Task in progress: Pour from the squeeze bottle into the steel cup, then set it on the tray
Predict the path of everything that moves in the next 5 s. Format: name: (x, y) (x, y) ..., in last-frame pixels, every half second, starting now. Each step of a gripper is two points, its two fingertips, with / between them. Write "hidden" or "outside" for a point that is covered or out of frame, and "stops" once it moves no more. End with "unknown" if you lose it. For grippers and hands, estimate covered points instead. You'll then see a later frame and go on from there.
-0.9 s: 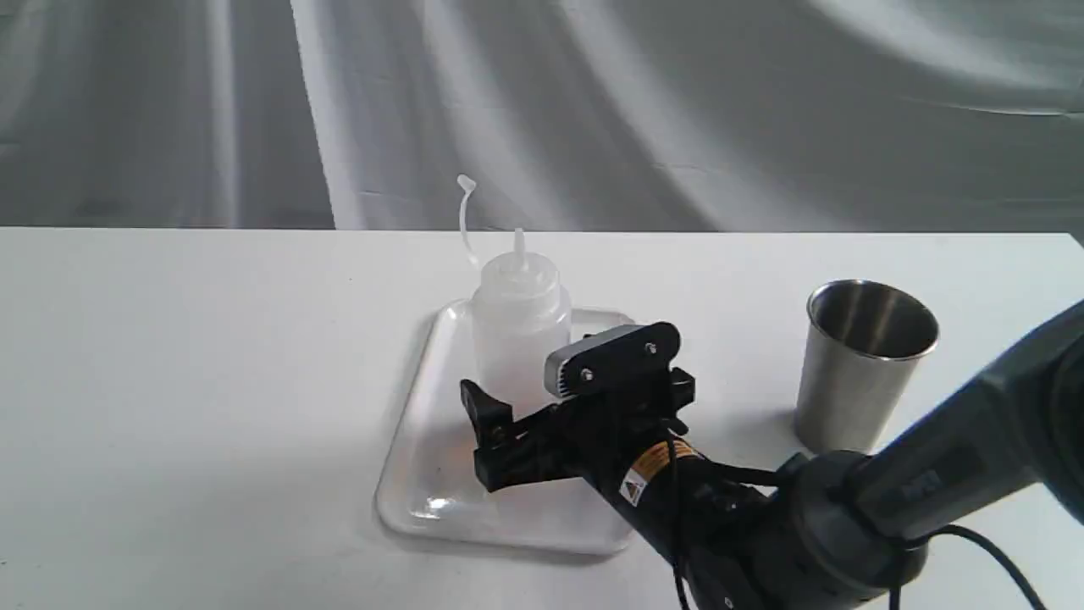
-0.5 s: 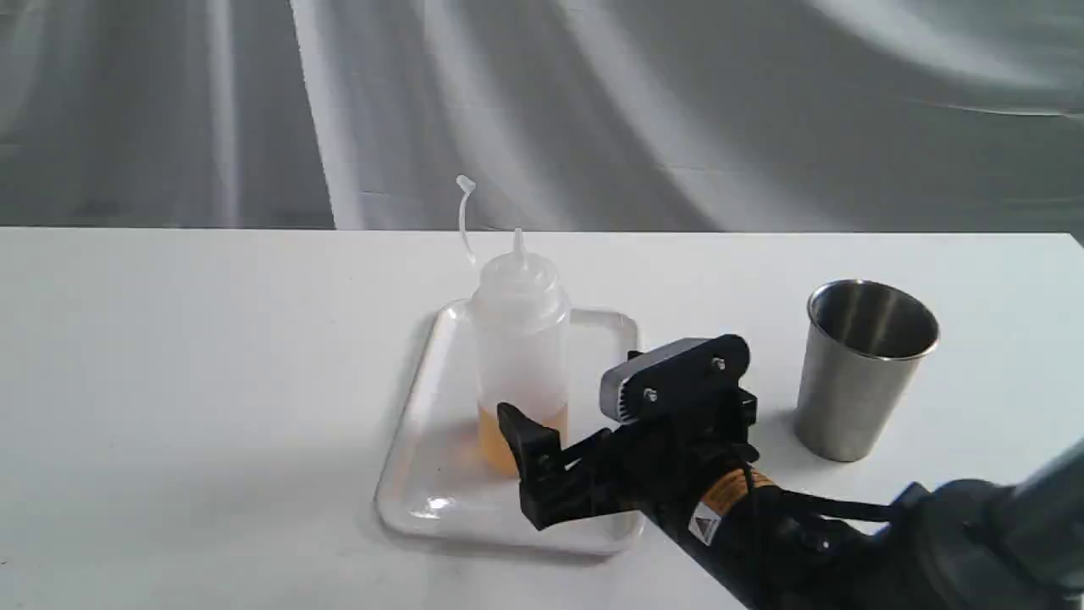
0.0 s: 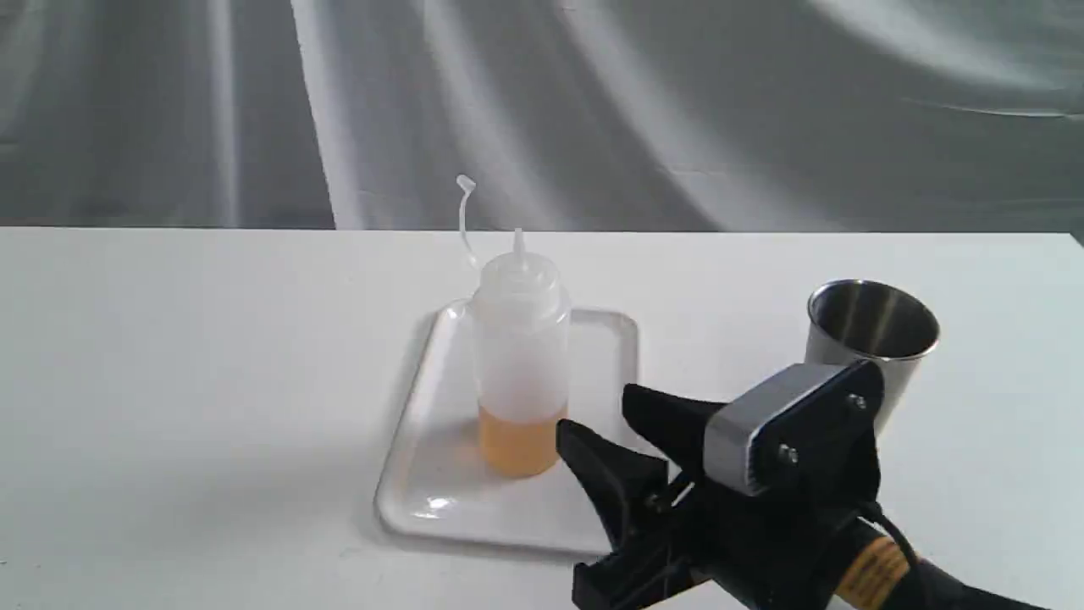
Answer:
robot's right gripper: (558, 438)/(630, 397) (623, 468)/(624, 468) (749, 544)/(749, 544) (770, 553)/(770, 553) (774, 600)/(774, 600) outside (1014, 516)/(1014, 516) outside outside outside outside

